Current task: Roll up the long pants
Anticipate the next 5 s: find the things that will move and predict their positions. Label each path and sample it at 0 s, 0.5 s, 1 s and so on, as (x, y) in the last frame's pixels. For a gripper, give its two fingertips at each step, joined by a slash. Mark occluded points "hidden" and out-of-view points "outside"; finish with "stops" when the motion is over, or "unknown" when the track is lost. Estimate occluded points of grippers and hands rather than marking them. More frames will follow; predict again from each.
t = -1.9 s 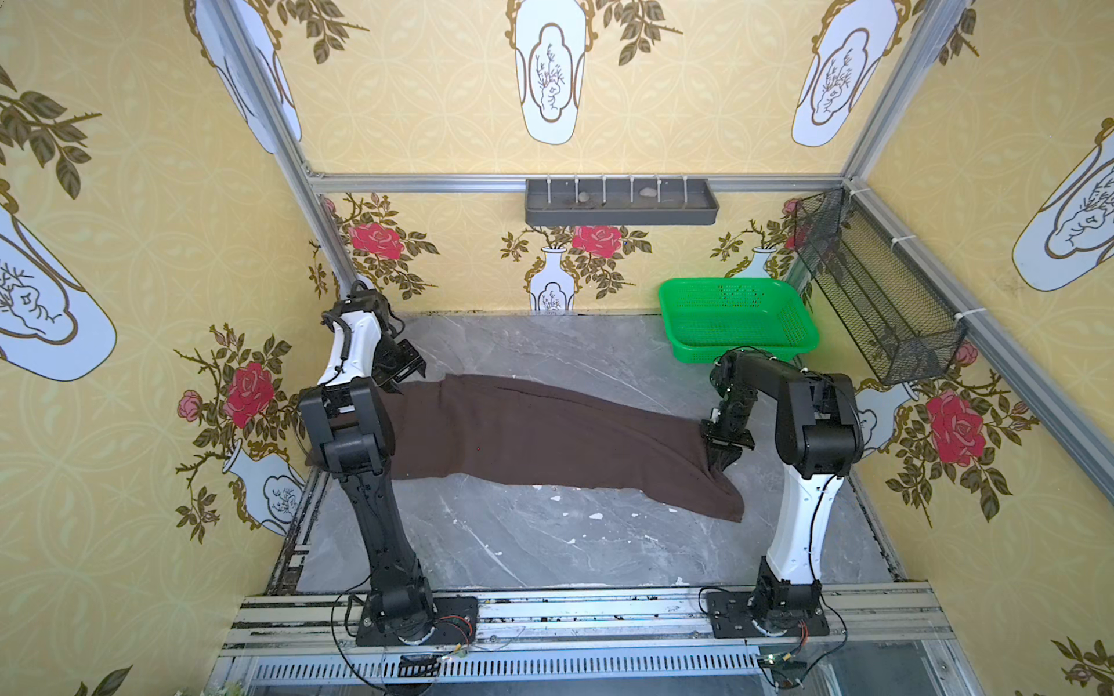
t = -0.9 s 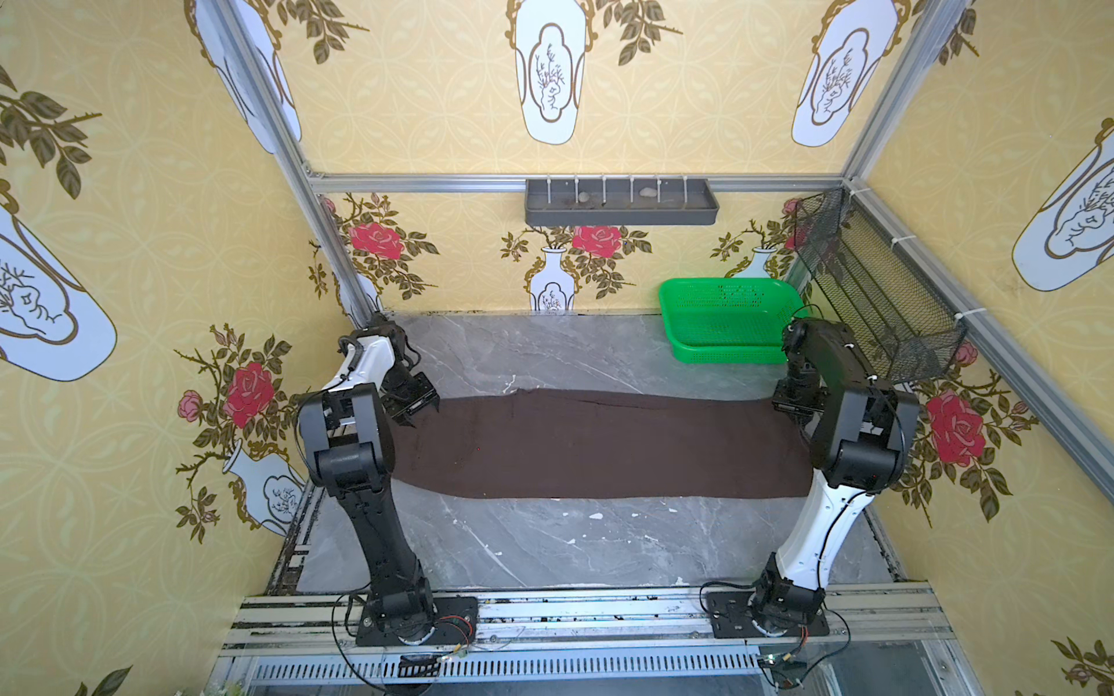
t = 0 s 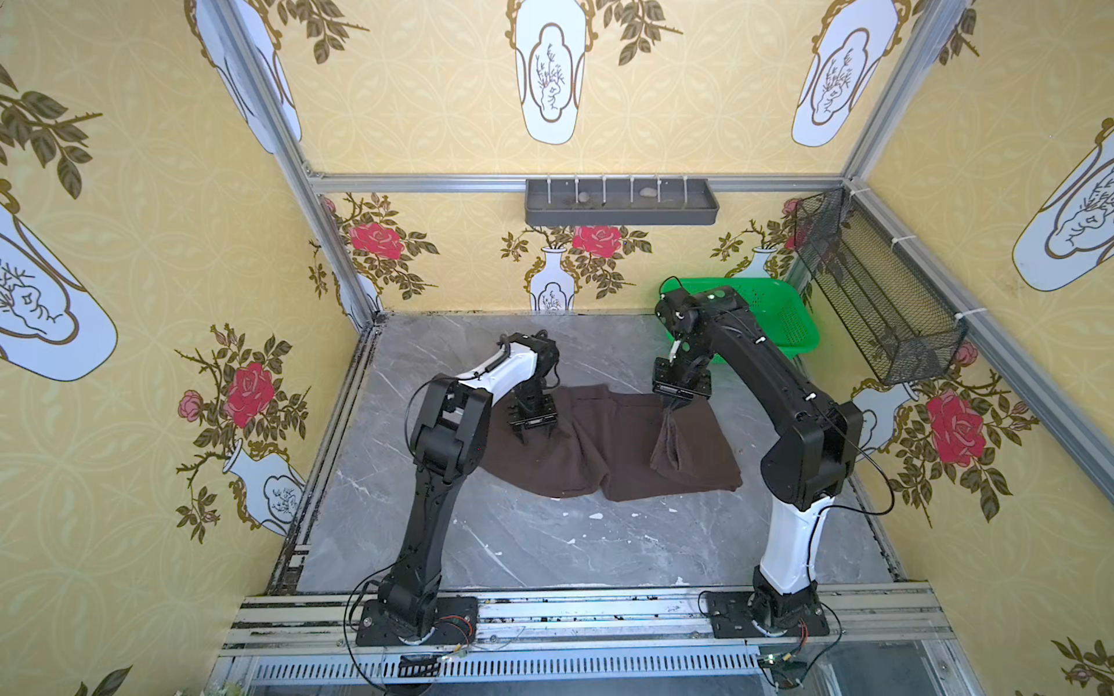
brown long pants: (606, 442) (615, 436) (621, 433) (646, 435) (671, 437) (677, 437) (655, 442) (626, 444) (596, 443) (581, 440) (574, 440)
robot's left gripper: (529, 440)/(550, 435) (524, 428)/(544, 423) (467, 445)/(488, 440) (478, 397)/(498, 390) (508, 427)/(528, 421) (484, 442)/(504, 437) (454, 425)/(474, 418) (465, 395)/(485, 387) (441, 403)/(462, 395) (413, 415)/(434, 404) (411, 414)/(432, 403)
robot's right gripper: (664, 409)/(665, 409) (643, 391)/(644, 391) (757, 359)/(759, 360) (821, 370)/(823, 371) (869, 381)/(871, 383) (881, 385)/(883, 386) (875, 383)/(877, 384) (749, 367)/(751, 369) (624, 365)/(626, 366) (551, 377)/(552, 378) (520, 380)/(521, 381)

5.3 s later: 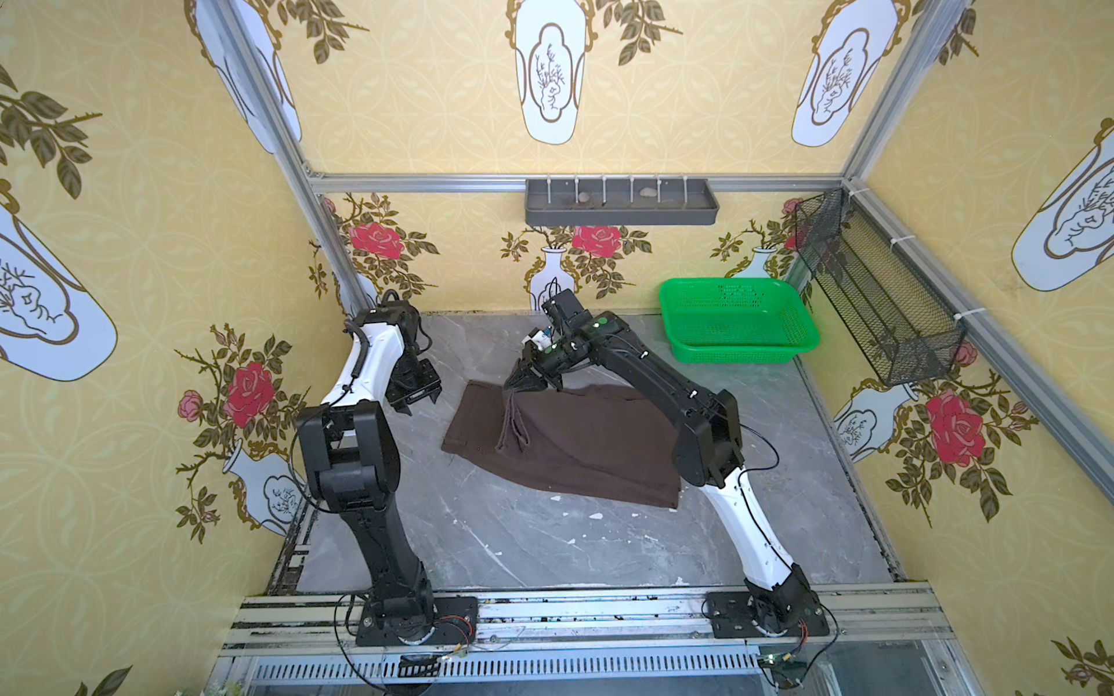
robot's left gripper: (410, 412)/(431, 402) (432, 423)/(452, 410) (468, 456)/(488, 442) (479, 449)/(490, 442) (484, 430)/(485, 429) (466, 399)/(468, 398) (446, 435)/(448, 434) (424, 398)/(436, 392) (454, 401)/(466, 395) (467, 402)/(476, 397) (478, 393)/(479, 393)
robot's right gripper: (506, 389)/(507, 389) (509, 367)/(524, 384) (597, 359)/(610, 373) (608, 380)/(620, 391) (628, 412)/(637, 419) (634, 423)/(641, 427) (628, 419)/(638, 425) (635, 403)/(649, 411) (639, 418)/(654, 425) stops

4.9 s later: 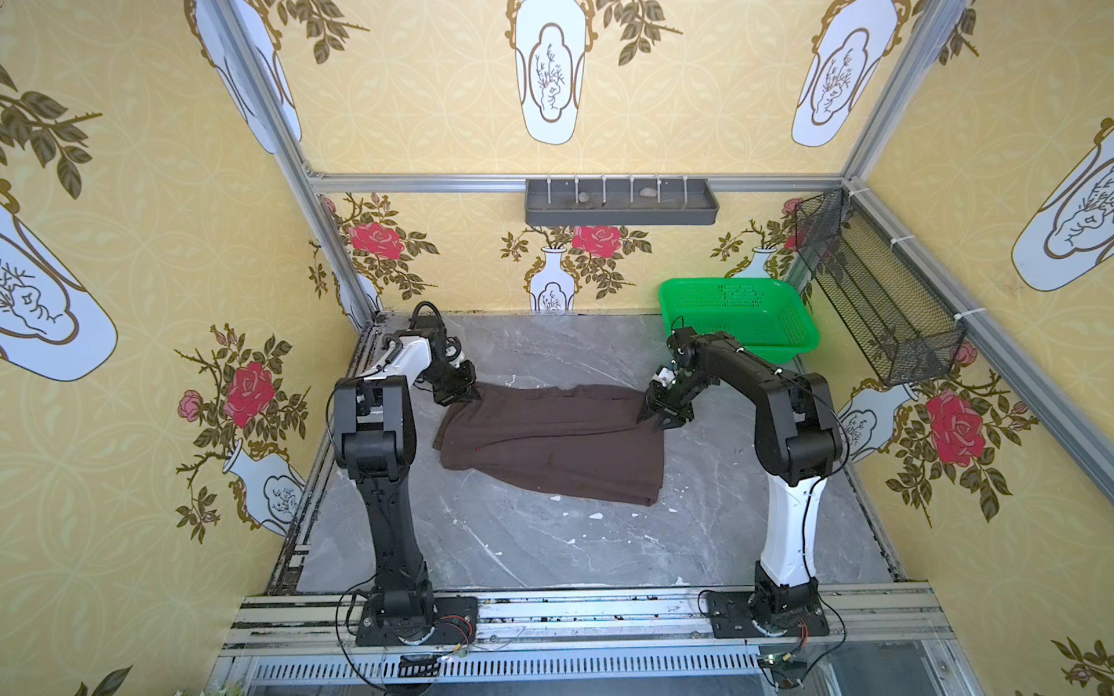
brown long pants: (557, 438) (550, 433) (548, 433) (548, 433) (552, 439) (573, 404) (590, 370) (582, 369) (564, 384) (541, 417) (538, 426)
robot's left gripper: (478, 397)/(479, 397) (463, 361)/(464, 361) (436, 366)/(454, 361) (496, 416)/(512, 408) (519, 462)/(535, 455) (524, 454)/(540, 448) (541, 379)/(555, 374) (509, 395)/(524, 389) (478, 405)/(493, 398) (469, 390)/(484, 382) (475, 372)/(488, 364)
robot's right gripper: (639, 421)/(653, 428) (638, 419)/(653, 426) (641, 421)/(657, 429) (660, 428)/(677, 438) (635, 446)/(643, 451) (605, 500)/(622, 502) (570, 491)/(589, 485) (630, 387)/(631, 387) (615, 418)/(615, 418) (545, 495)/(546, 495) (581, 400)/(587, 400)

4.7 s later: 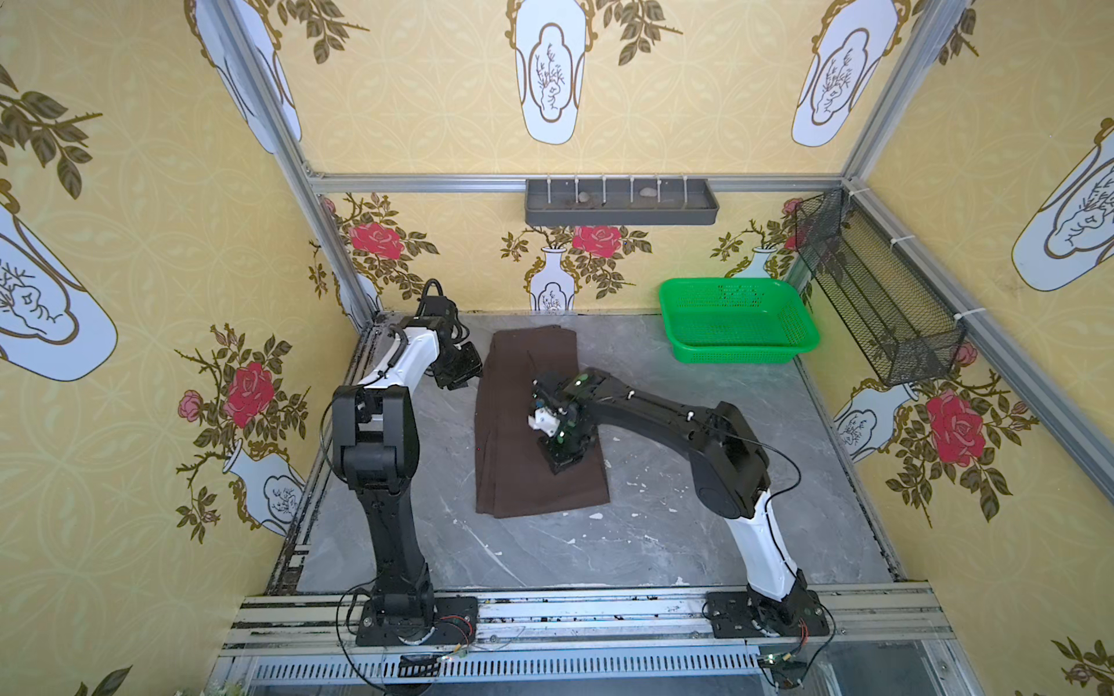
robot's left gripper: (468, 382)/(482, 374) (480, 372)/(493, 364) (491, 370)/(504, 362) (497, 369)/(506, 363) (481, 343)/(492, 336) (478, 419)/(492, 410) (457, 453)/(479, 442) (425, 427)/(446, 414) (436, 441)/(455, 427) (436, 447)/(455, 433) (432, 432)/(449, 417)
robot's right gripper: (555, 467)/(556, 467) (593, 381)/(599, 381) (581, 376)/(589, 380) (569, 368)/(576, 375) (578, 332)/(585, 342) (607, 400)/(624, 410) (538, 540)/(548, 510) (589, 528)/(589, 500) (563, 491)/(563, 472) (563, 502)/(563, 497) (537, 547)/(543, 507)

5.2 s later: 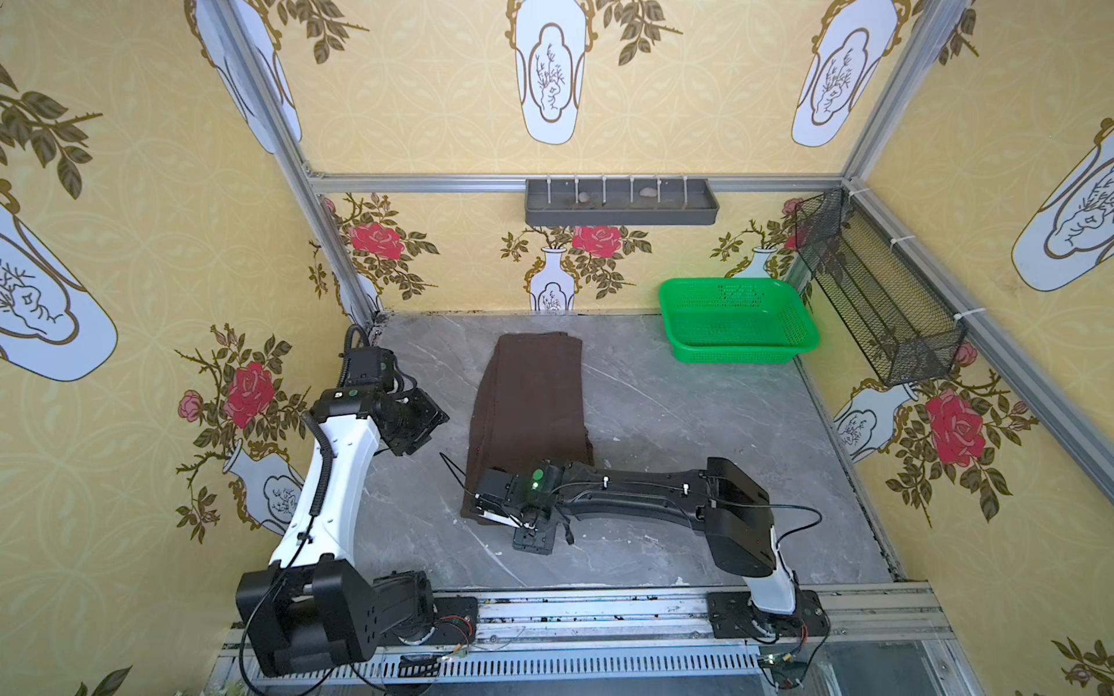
robot's left gripper: (430, 435)/(447, 418) (428, 443)/(446, 426) (425, 437)/(444, 422) (426, 445)/(444, 430) (424, 441)/(443, 427) (424, 441)/(443, 427) (421, 435)/(438, 421) (415, 433)/(432, 419) (423, 439)/(438, 423) (443, 475)/(460, 460) (439, 461)/(455, 446)
robot's right gripper: (535, 539)/(543, 502) (567, 545)/(571, 523) (553, 542)/(557, 514) (563, 546)/(565, 524) (555, 493)/(556, 484) (548, 512)/(548, 512) (530, 521)/(531, 520) (545, 461)/(546, 461) (545, 469)/(546, 468) (537, 497)/(538, 496) (540, 579)/(549, 550)

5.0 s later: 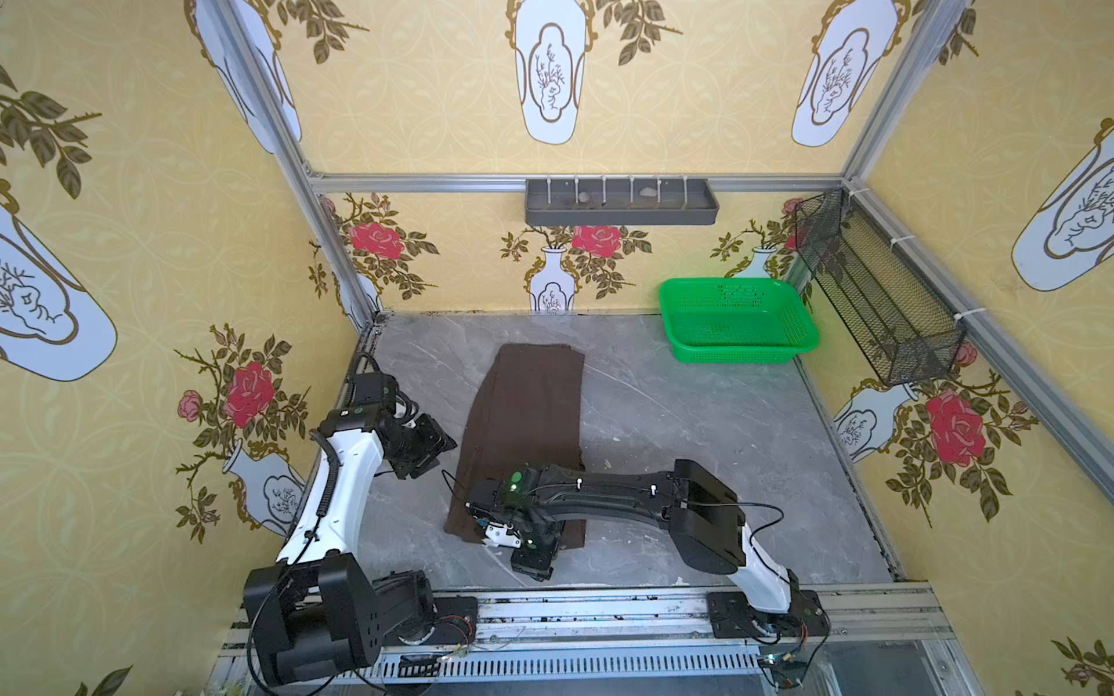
robot's left gripper: (439, 461)/(455, 446) (447, 503)/(463, 485) (458, 514)/(471, 500) (460, 516)/(466, 511) (457, 520)/(467, 511) (438, 467)/(453, 452) (432, 475)/(446, 460) (424, 461)/(438, 446) (416, 452)/(430, 438) (424, 461)/(437, 446) (451, 488)/(464, 473)
robot's right gripper: (540, 579)/(549, 550) (523, 554)/(531, 529) (584, 465)/(598, 457) (590, 459)/(603, 457) (564, 467)/(577, 461) (540, 572)/(548, 528) (576, 512)/(574, 491) (548, 519)/(549, 514) (539, 515)/(541, 511) (539, 497)/(549, 488) (540, 487)/(546, 482)

